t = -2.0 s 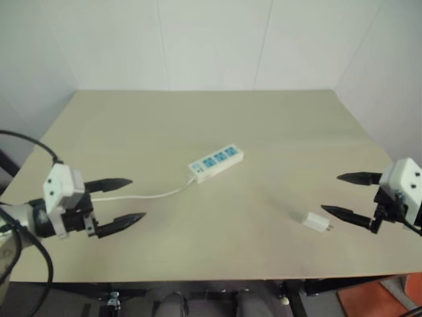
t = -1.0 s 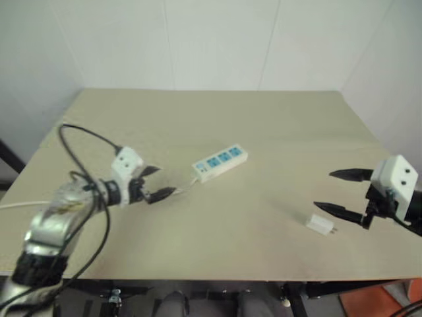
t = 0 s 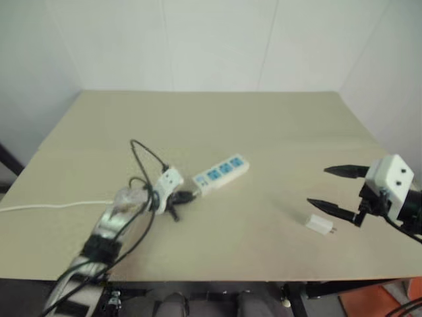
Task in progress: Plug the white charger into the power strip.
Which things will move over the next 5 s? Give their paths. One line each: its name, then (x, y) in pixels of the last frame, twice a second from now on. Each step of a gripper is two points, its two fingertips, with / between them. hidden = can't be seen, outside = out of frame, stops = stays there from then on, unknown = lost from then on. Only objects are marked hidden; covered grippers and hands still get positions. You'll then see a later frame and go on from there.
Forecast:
white power strip with blue sockets: (221, 175) (225, 204) (228, 215) (228, 215) (228, 215) (226, 215) (229, 216) (232, 220) stops
white charger: (320, 225) (320, 225) (321, 226) (322, 226) (321, 226) (321, 225) (323, 226) (325, 227) (328, 229) stops
left gripper: (193, 193)/(196, 197) (187, 209)/(188, 225) (194, 201)/(195, 229) (210, 203)/(210, 232) (210, 202)/(211, 230) (206, 203)/(209, 230) (205, 205)/(210, 230) (209, 207)/(212, 233) stops
right gripper: (323, 170)/(307, 199) (319, 169)/(303, 198) (318, 169)/(302, 198) (315, 167)/(299, 196) (311, 165)/(295, 195) (311, 165)/(295, 195) (310, 160)/(294, 190) (315, 164)/(304, 192) (315, 195)/(306, 220) (317, 208)/(308, 232) (316, 216)/(308, 234)

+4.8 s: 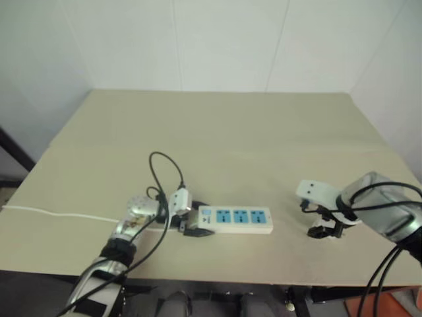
white charger: (328, 229) (327, 230) (311, 187) (277, 168) (237, 191) (220, 202) (221, 204) (222, 206) (221, 208) (220, 209) (218, 210)
left gripper: (212, 206)/(216, 232) (212, 207)/(216, 232) (210, 207)/(214, 233) (210, 207)/(214, 233) (210, 207)/(214, 234) (209, 207)/(213, 234) (209, 208)/(213, 234) (209, 208)/(213, 234) (207, 208)/(212, 234) (206, 209)/(211, 235) (205, 209)/(208, 237)
right gripper: (316, 213)/(307, 234) (315, 221)/(308, 234) (303, 176)/(294, 188) (269, 158)/(263, 167) (229, 181)/(225, 192) (213, 192)/(210, 203) (213, 195)/(211, 205) (214, 197)/(212, 207) (214, 198)/(212, 210) (214, 200)/(210, 221) (211, 201)/(207, 229)

